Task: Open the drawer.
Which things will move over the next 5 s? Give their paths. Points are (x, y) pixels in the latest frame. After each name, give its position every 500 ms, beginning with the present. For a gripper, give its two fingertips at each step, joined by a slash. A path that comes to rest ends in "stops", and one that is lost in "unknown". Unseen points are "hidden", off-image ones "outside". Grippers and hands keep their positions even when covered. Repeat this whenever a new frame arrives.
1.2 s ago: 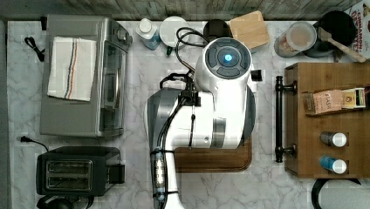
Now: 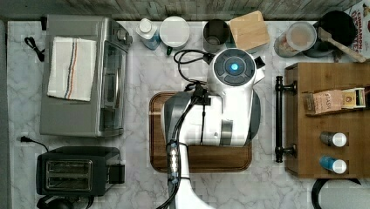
wooden drawer with black handle: (321, 120) (321, 120) (321, 120) (321, 120) (321, 120) (321, 120) (321, 120) (320, 120) (316, 120) (303, 120) (285, 120)
gripper: (235, 100)/(207, 93) (264, 103)/(237, 99) (293, 114)/(266, 110) (298, 110)/(271, 105) (298, 99)/(271, 97) (293, 107)/(268, 104) (284, 118)/(260, 116) (282, 118)/(258, 116) (277, 120)/(254, 118) (265, 119)/(242, 118) (243, 119)/(220, 119)

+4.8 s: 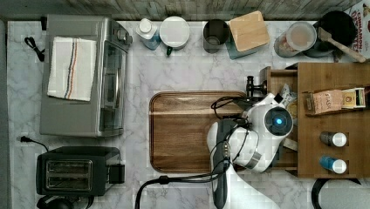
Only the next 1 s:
wooden drawer with black handle: (294, 120) (271, 120) (267, 120)
gripper: (253, 119)/(230, 119) (227, 118)/(204, 118) (225, 119)/(201, 117)

